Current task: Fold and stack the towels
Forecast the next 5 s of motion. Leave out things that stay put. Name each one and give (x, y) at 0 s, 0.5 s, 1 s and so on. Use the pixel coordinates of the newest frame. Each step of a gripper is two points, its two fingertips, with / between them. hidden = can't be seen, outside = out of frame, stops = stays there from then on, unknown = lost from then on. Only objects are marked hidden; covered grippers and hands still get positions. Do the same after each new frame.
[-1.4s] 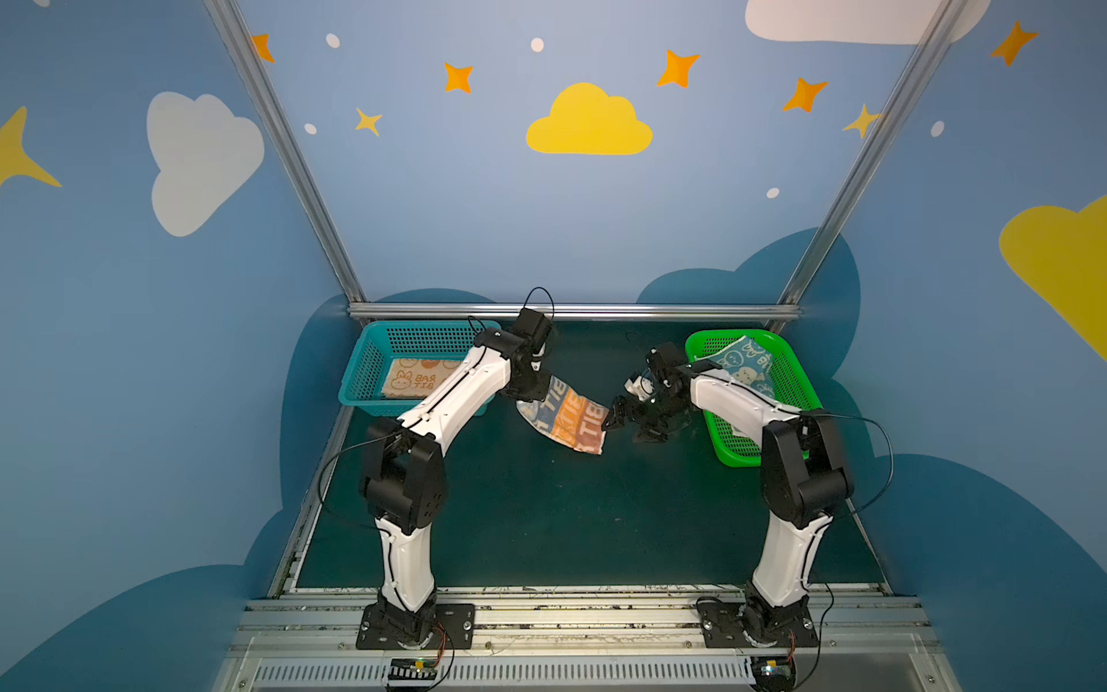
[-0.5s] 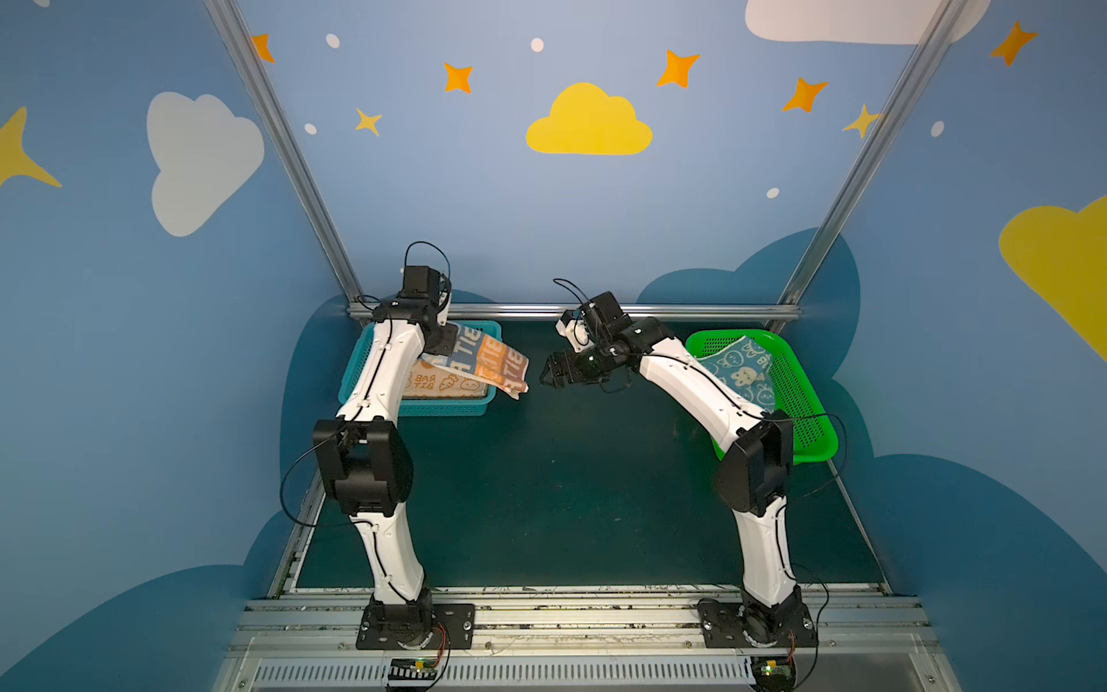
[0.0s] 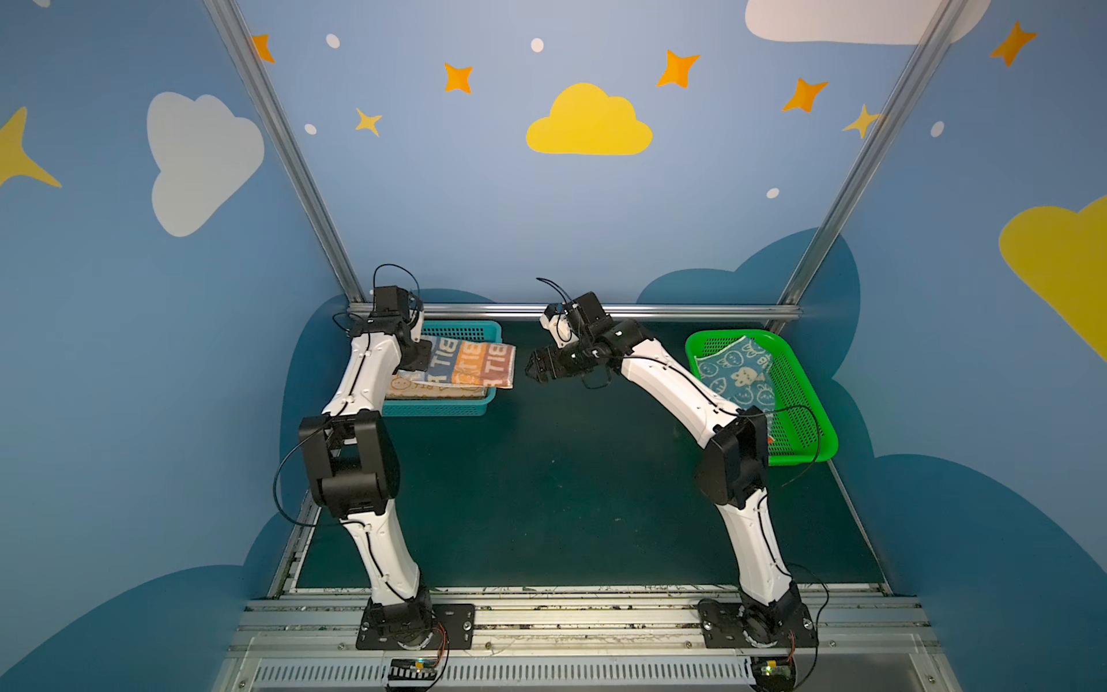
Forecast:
striped lettered towel: (460, 363) (451, 368) (443, 372) (434, 375) stops
blue and cream rabbit towel: (740, 386) (740, 386) (740, 386) (740, 386) (740, 386) (740, 386) (740, 388) (741, 391) (740, 389) (706, 377) (589, 370)
left gripper: (413, 368)/(419, 368) (407, 370)/(412, 370) (401, 372)/(406, 372) (395, 375)/(400, 375) (407, 378)/(413, 363) (494, 364)/(510, 339) (603, 390)/(613, 366) (689, 420)/(693, 398) (679, 418)/(685, 397) (632, 416)/(642, 392) (558, 444)/(565, 416)
right gripper: (528, 377)/(533, 353) (531, 378)/(534, 354) (534, 380)/(535, 355) (538, 380)/(538, 356) (578, 361)/(578, 331) (660, 344)/(664, 316) (703, 352)/(709, 331) (728, 364)/(734, 352) (722, 362)/(725, 356) (681, 332)/(683, 326) (595, 325)/(595, 320)

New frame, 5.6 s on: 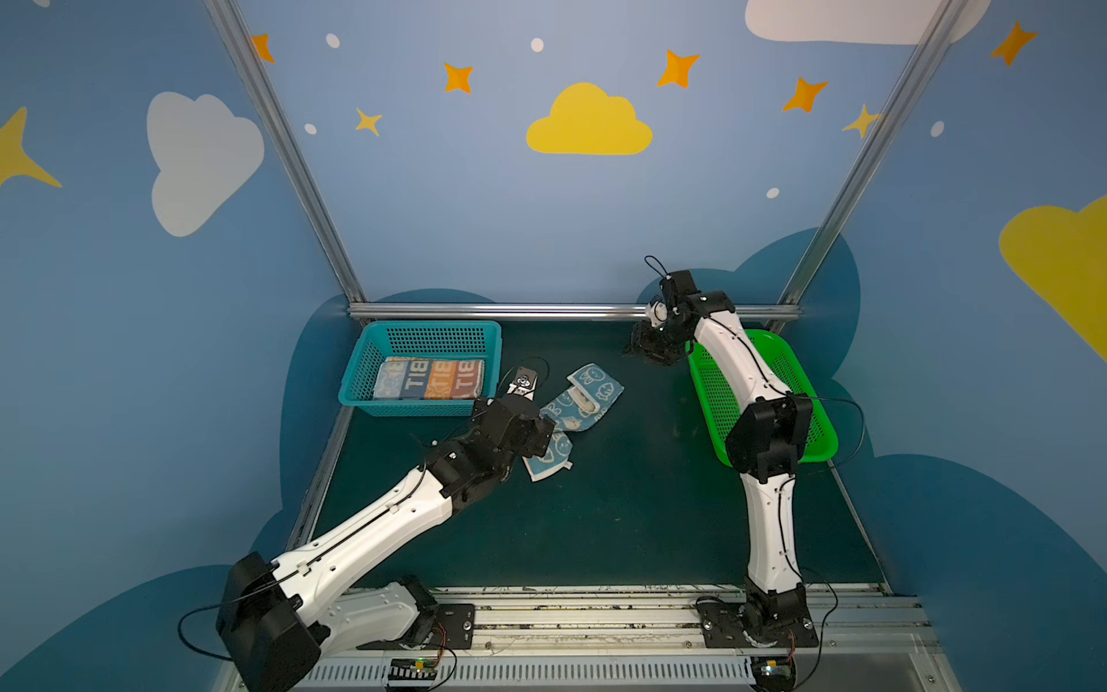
left gripper: (545, 455)/(553, 426) (526, 464)/(528, 429) (498, 466)/(489, 434) (501, 468)/(490, 441) (518, 464)/(508, 440) (546, 460)/(537, 438) (557, 463)/(550, 442) (553, 456)/(549, 439) stops
right gripper: (630, 353)/(635, 332) (571, 422)/(574, 396) (538, 461)/(533, 438) (553, 455)/(547, 443) (586, 437)/(583, 428) (611, 437)/(607, 422) (609, 449)/(603, 430) (596, 459)/(597, 436) (589, 469)/(591, 451) (591, 475)/(590, 464) (597, 465)/(594, 459)

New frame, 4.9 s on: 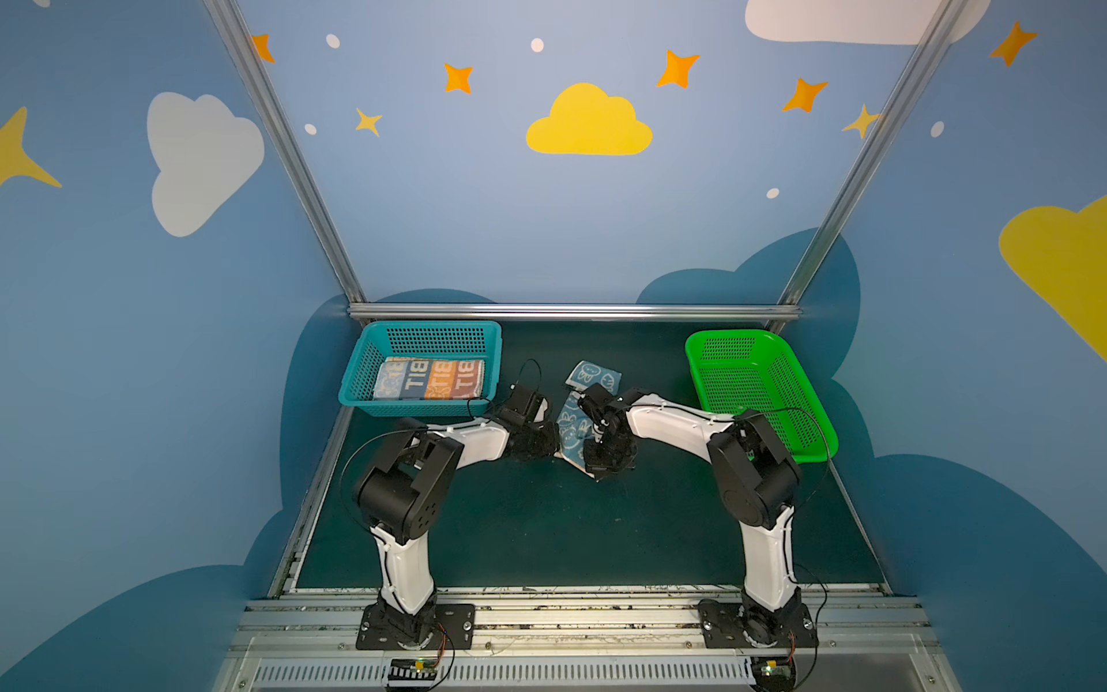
left gripper: (557, 452)/(557, 446) (543, 431)/(543, 426) (534, 432)/(534, 427) (541, 437)/(542, 432) (544, 438)/(546, 433) (545, 438)/(547, 432) (545, 438)/(547, 432) (545, 438)/(547, 432) (543, 436)/(545, 431) (550, 420)/(552, 415) (549, 409)/(556, 406)
right gripper: (595, 476)/(592, 471) (607, 420)/(605, 415) (621, 396)/(619, 391) (640, 416)/(632, 400) (626, 411)/(620, 391) (621, 413)/(614, 397) (625, 418)/(620, 405) (621, 420)/(616, 413) (623, 426)/(619, 420) (602, 393)/(600, 388) (624, 408)/(621, 402)

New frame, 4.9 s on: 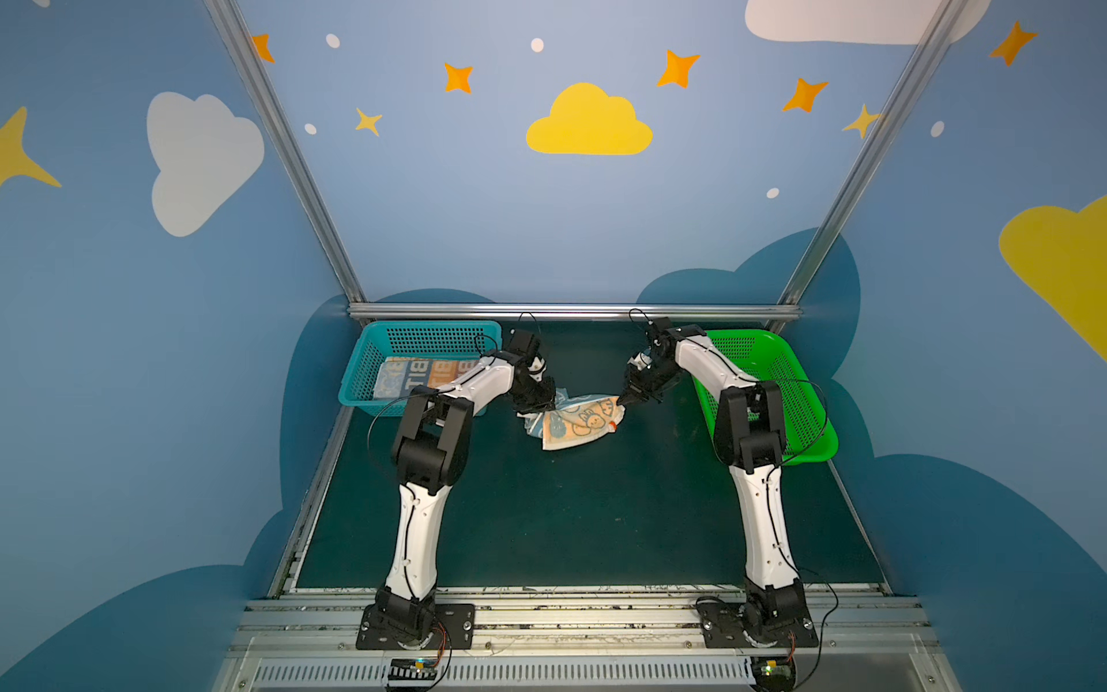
blue and cream rabbit towel: (576, 419) (583, 419) (592, 426) (592, 426) (592, 425) (592, 426) (591, 429) (589, 428) (588, 428) (584, 414) (573, 355)
left gripper: (550, 410)/(555, 407) (543, 405)/(557, 401) (557, 426)/(559, 396) (561, 448)/(564, 421) (564, 459)/(567, 440) (562, 460)/(564, 450) (556, 466)/(559, 458) (551, 462)/(554, 455) (547, 458)/(549, 452) (539, 433)/(540, 428) (517, 320)/(517, 315)
right gripper: (621, 405)/(617, 400) (635, 420)/(633, 413) (650, 426)/(635, 410) (657, 433)/(642, 417) (661, 438)/(645, 420) (661, 437)/(644, 420) (659, 435)/(641, 420) (651, 438)/(639, 427) (643, 442)/(637, 434) (638, 420)/(637, 415) (645, 317)/(645, 310)

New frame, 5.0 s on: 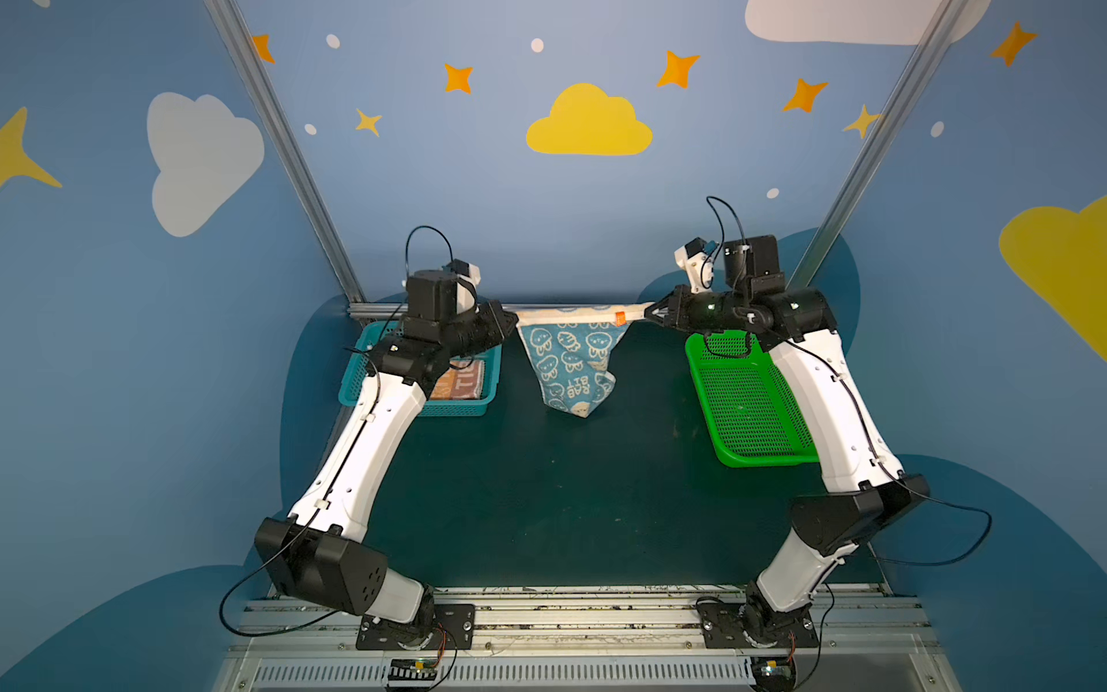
blue and cream rabbit towel: (573, 355) (579, 344) (583, 398) (578, 414) (573, 424) (573, 439) (572, 447) (571, 452) (571, 456) (572, 448) (573, 439)
left gripper: (517, 320)/(517, 315) (509, 303)/(509, 296) (507, 310)/(507, 303) (515, 329)/(515, 323) (525, 350)/(525, 345) (523, 396)/(523, 391) (519, 435)/(519, 430) (515, 462)/(515, 457) (513, 461)/(513, 456) (517, 467)/(517, 462) (519, 449)/(519, 444)
right gripper: (645, 317)/(645, 310) (659, 308)/(659, 301) (668, 313)/(668, 306) (651, 336)/(651, 330) (629, 363)/(629, 358) (628, 415)/(628, 410) (625, 452)/(624, 447) (623, 477)/(621, 472) (622, 480)/(619, 475) (618, 482)/(615, 476) (622, 463)/(619, 458)

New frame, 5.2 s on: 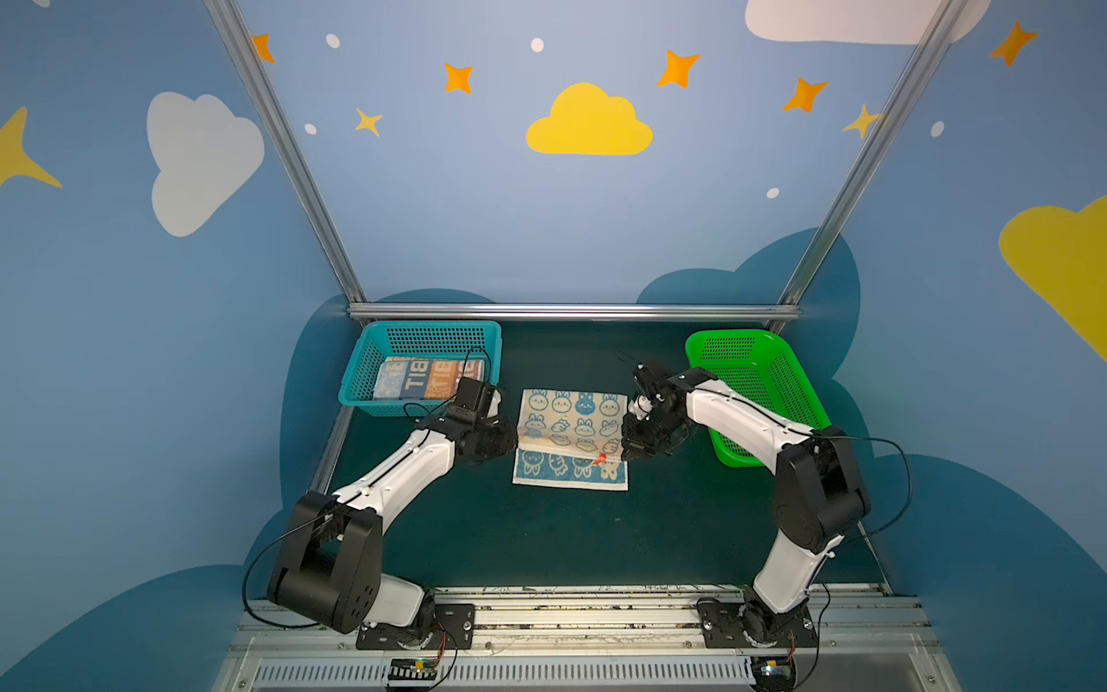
blue and cream rabbit towel: (573, 439) (572, 442) (571, 445) (571, 445) (571, 445) (576, 446) (593, 458) stops
left gripper: (517, 445)/(517, 439) (517, 462)/(518, 456) (517, 479)/(519, 472) (534, 435)/(532, 410) (562, 437)/(555, 411) (569, 455)/(563, 430) (574, 460)/(571, 431) (581, 409)/(578, 385) (577, 417)/(573, 394) (575, 414)/(576, 388) (573, 412)/(579, 382)
right gripper: (624, 458)/(623, 453) (622, 473)/(618, 468) (619, 488)/(614, 483) (628, 452)/(610, 441) (623, 448)/(593, 428) (621, 466)/(593, 447) (650, 467)/(619, 450) (648, 407)/(622, 395) (633, 411)/(607, 391) (636, 407)/(619, 390) (638, 403)/(630, 389)

